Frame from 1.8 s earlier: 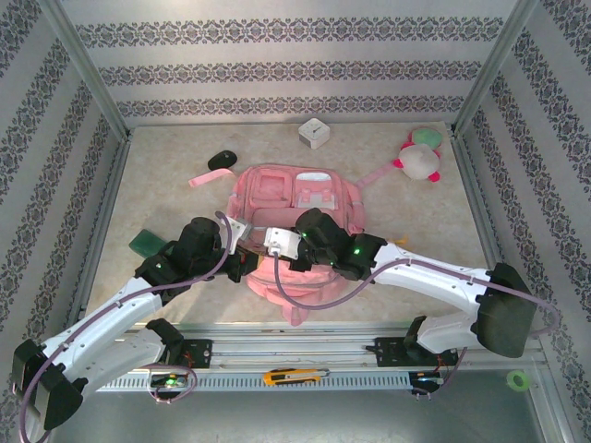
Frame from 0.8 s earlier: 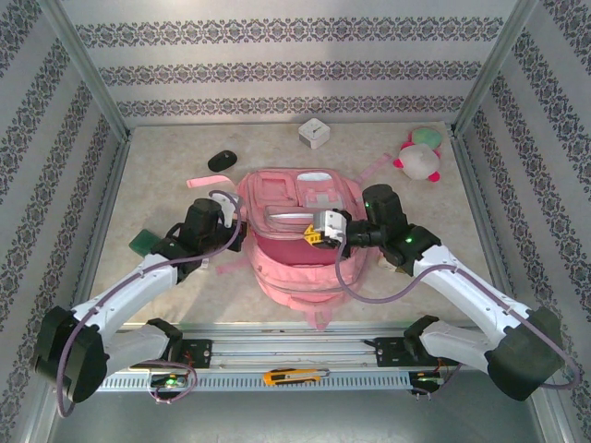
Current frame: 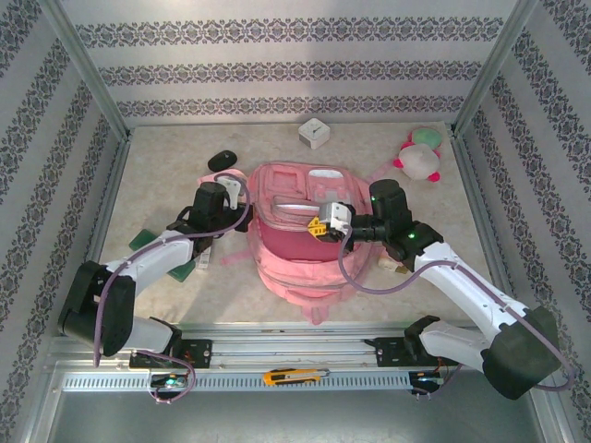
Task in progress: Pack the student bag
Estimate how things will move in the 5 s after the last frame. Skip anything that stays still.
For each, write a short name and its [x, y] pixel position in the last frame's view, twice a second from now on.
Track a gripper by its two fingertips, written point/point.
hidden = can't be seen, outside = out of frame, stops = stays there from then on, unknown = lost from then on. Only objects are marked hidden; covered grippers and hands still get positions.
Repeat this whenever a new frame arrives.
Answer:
pink backpack: [309, 233] [308, 234] [308, 234] [309, 234] [309, 233] [307, 221] [306, 214] stops
robot's left gripper: [250, 208]/[250, 208] [226, 199]/[239, 198] [232, 227]/[247, 221] [245, 243]/[258, 236] [250, 251]/[260, 246] [250, 235]/[261, 230] [235, 212]/[251, 206] [177, 222]/[202, 206] [147, 251]/[173, 228] [160, 279]/[182, 255] [167, 275]/[182, 258]
robot's right gripper: [309, 229]/[309, 229] [308, 231]/[308, 231] [297, 251]/[308, 226] [347, 233]/[372, 243] [345, 243]/[366, 253] [332, 231]/[351, 239] [344, 215]/[371, 220] [311, 232]/[339, 229] [288, 228]/[315, 223] [288, 232]/[314, 228] [286, 233]/[313, 229]

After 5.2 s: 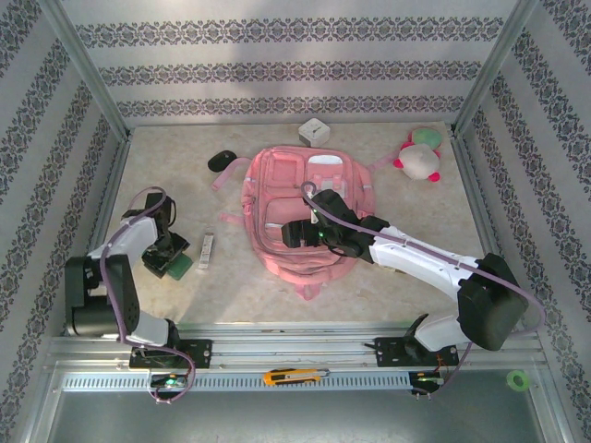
dark green pencil case: [162, 252] [179, 220] [236, 206] [249, 218] [261, 230] [278, 235] [314, 226] [355, 214] [373, 216] [385, 222] [365, 231]
robot's left gripper: [165, 270]/[180, 254] [175, 241]/[195, 231] [222, 221]/[235, 238] [237, 231]/[242, 254] [245, 235]/[248, 259] [253, 231]/[256, 255] [276, 221]/[279, 247] [295, 223]/[296, 246] [297, 229]/[297, 230] [294, 202]/[294, 203] [294, 195]/[295, 196]
robot's right gripper: [286, 233]/[313, 229] [293, 218]/[317, 214] [296, 218]/[314, 214] [284, 235]/[296, 235] [279, 234]/[285, 236] [290, 231]/[294, 233] [367, 209]/[369, 213] [383, 216]/[384, 220] [389, 217]/[390, 222] [404, 227]/[405, 232] [383, 239]/[384, 245]

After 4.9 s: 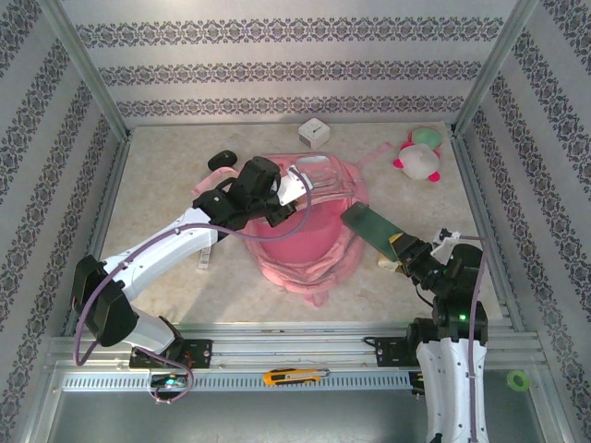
dark green pencil case: [375, 232] [337, 230] [310, 224] hidden hidden hidden hidden hidden hidden hidden hidden
robot's left gripper: [293, 196]/[294, 197] [296, 192]/[297, 193] [298, 191]/[298, 191] [298, 190]/[298, 191] [300, 189]/[300, 190] [299, 187]/[299, 188] [296, 185]/[297, 186] [295, 185]/[296, 185] stops
robot's right gripper: [391, 238]/[393, 243] [351, 240]/[353, 244] [322, 231]/[325, 235] [302, 222]/[304, 227] [282, 211]/[284, 216] [276, 207]/[278, 217] [278, 219]/[281, 234] [278, 231]/[280, 241] [273, 223]/[275, 230] [273, 218]/[276, 228] [302, 227]/[313, 238]

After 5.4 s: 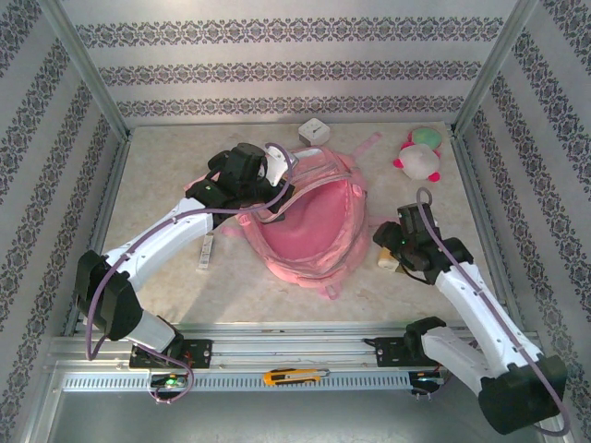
yellow boxy pencil sharpener: [395, 257] [395, 257] [395, 257] [370, 243] [345, 230] [325, 220] [313, 213] [305, 207] [304, 205] [301, 201] [297, 196]
robot's right gripper: [381, 236]/[401, 250] [381, 254]/[414, 265] [381, 253]/[412, 265] [381, 255]/[407, 264] [356, 230]/[378, 243] [308, 212]/[324, 228] [307, 207]/[321, 228] [306, 210]/[318, 230] [306, 219]/[311, 229] [297, 204]/[300, 210] [301, 213]/[307, 222]

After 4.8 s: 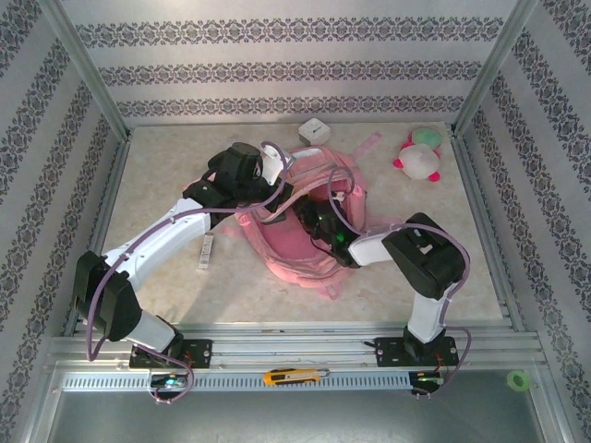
robot's left gripper: [292, 186]/[292, 187] [292, 192]/[293, 192] [300, 230]/[300, 230] [303, 250]/[304, 254] [277, 199]/[292, 216] [243, 201]/[261, 208] [242, 198]/[259, 202] [242, 199]/[259, 203] [242, 199]/[259, 203] [238, 207]/[254, 208] [254, 227]/[264, 224]
robot's right gripper: [295, 203]/[299, 210] [322, 215]/[331, 223] [365, 212]/[380, 219] [365, 218]/[381, 223] [319, 236]/[339, 223] [298, 279]/[297, 256] [293, 283]/[291, 260] [299, 280]/[297, 256] [297, 270]/[297, 263] [315, 263]/[315, 263] [328, 266]/[328, 266]

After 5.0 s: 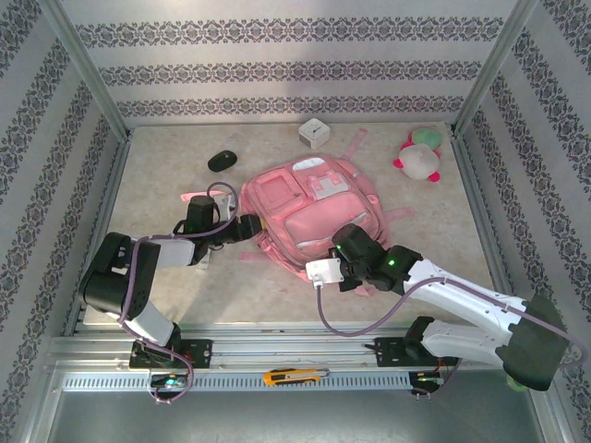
robot's left gripper: [254, 227]/[264, 224] [263, 231]/[270, 229] [265, 234]/[270, 234] [266, 237]/[266, 237] [272, 243]/[272, 243] [285, 256]/[285, 256] [282, 249]/[282, 249] [281, 260]/[281, 260] [290, 271]/[290, 271] [301, 270]/[301, 270] [302, 269]/[302, 269]
robot's right gripper: [328, 266]/[328, 266] [329, 266]/[329, 266] [329, 265]/[329, 265] [328, 265]/[328, 265] [324, 262]/[324, 261] [318, 252]/[318, 252] [329, 242]/[348, 235] [346, 268]/[356, 274] [338, 261]/[344, 265] [330, 255]/[341, 262] [343, 239]/[349, 251]

